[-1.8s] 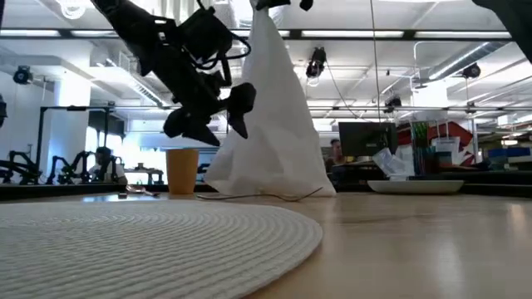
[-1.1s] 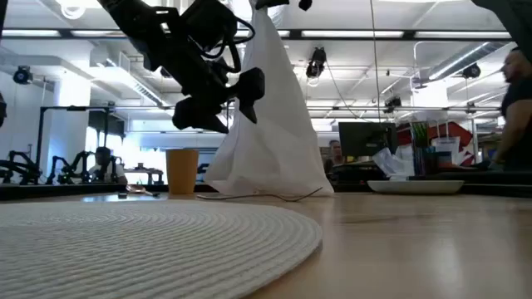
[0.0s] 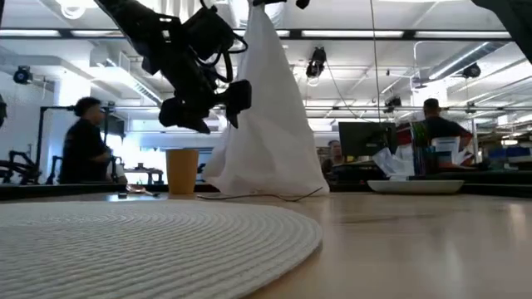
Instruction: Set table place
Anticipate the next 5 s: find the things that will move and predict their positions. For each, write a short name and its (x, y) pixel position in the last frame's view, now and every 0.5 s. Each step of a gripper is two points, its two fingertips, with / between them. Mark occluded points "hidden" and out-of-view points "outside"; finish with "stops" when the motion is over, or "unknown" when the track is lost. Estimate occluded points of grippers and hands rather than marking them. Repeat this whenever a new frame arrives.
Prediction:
white cloth napkin: (266, 121) (263, 121) (243, 115) (211, 108) (209, 96) (212, 94) (181, 92) (151, 104) (209, 116) (254, 110) (280, 100)
left gripper: (209, 133)/(237, 128) (228, 120)/(232, 121) (198, 72)/(201, 73) (167, 51)/(170, 51) (168, 15)/(172, 14) (177, 5)/(180, 4) outside outside (228, 0)/(233, 0) outside outside
right gripper: (252, 4)/(254, 6) (251, 3)/(254, 5) (253, 7)/(255, 9) (270, 18)/(273, 21) (299, 11)/(303, 13) (316, 10)/(319, 12) outside outside outside (388, 56)/(395, 64) (354, 42)/(359, 48)

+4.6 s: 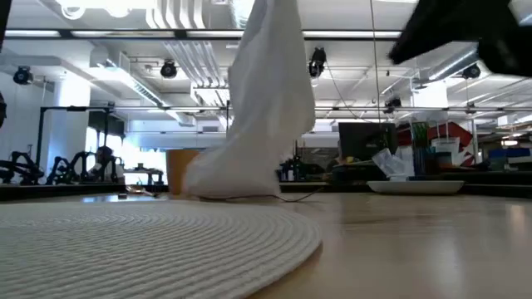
white cloth napkin: (262, 108) (285, 98) (262, 103) (260, 101) (261, 102) (262, 103) (262, 103) (255, 105) (266, 95) (258, 86) (258, 92)
right gripper: (388, 56)/(395, 64) (345, 38)/(350, 44) (356, 64)/(365, 75) (338, 80)/(357, 110) (306, 76)/(326, 113) (301, 94)/(315, 130) (298, 99)/(303, 125) (298, 55)/(307, 58) (338, 2)/(343, 4) (356, 4)/(357, 7) (344, 3)/(347, 5)

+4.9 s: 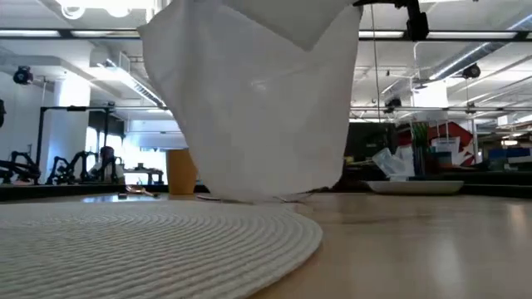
white cloth napkin: (256, 90) (264, 101) (249, 87) (246, 94) (251, 110) (241, 110) (218, 103) (202, 100) (232, 177) (254, 228) (254, 228)
left gripper: outside outside outside (194, 10)/(197, 9) (186, 17)/(190, 16) (161, 14)/(165, 13) outside outside outside (65, 106)/(72, 109) (117, 133)/(123, 133)
right gripper: (352, 3)/(354, 6) (316, 0)/(319, 0) (309, 0)/(312, 0) (311, 3)/(313, 8) (330, 28)/(335, 34) (367, 61)/(374, 66) (389, 57)/(397, 63) (418, 49)/(426, 56) outside (431, 96)/(443, 105) (377, 128)/(385, 132)

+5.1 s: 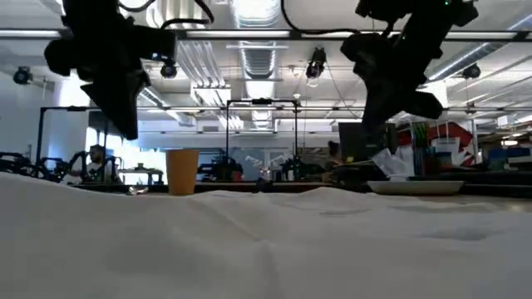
left gripper: (130, 140)/(136, 139) (130, 171)/(136, 170) (142, 172)/(147, 172) (140, 188)/(145, 188) (140, 198)/(146, 198) (146, 196)/(152, 196) (160, 177)/(165, 176) (159, 127)/(164, 125) (144, 93)/(150, 91) (138, 99)/(143, 96) (137, 100)/(143, 98)
right gripper: (363, 135)/(370, 139) (353, 158)/(361, 159) (351, 155)/(358, 157) (349, 151)/(356, 153) (349, 143)/(356, 145) (350, 125)/(356, 128) (350, 120)/(356, 123) (476, 98)/(484, 97) (502, 103)/(522, 124) (513, 140)/(530, 164) (477, 177)/(530, 211)

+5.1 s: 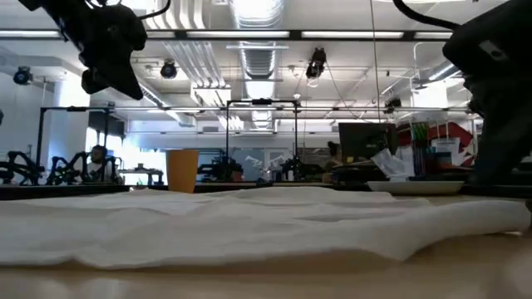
white cloth napkin: (251, 219) (254, 220) (270, 221) (267, 223) (263, 224) stops
right gripper: (470, 184)/(530, 221) (436, 163)/(509, 193) (416, 88)/(490, 129) outside outside outside outside outside outside outside outside

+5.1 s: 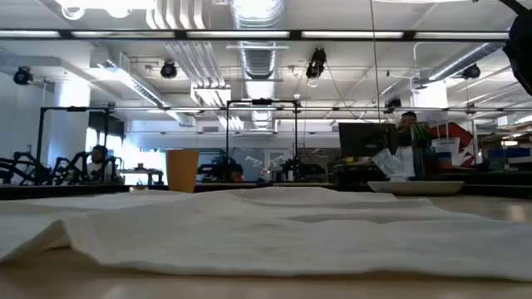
white cloth napkin: (259, 226) (259, 226) (259, 226) (259, 226) (259, 226) (259, 226) (259, 226) (259, 226) (253, 220) (239, 210) (239, 211)

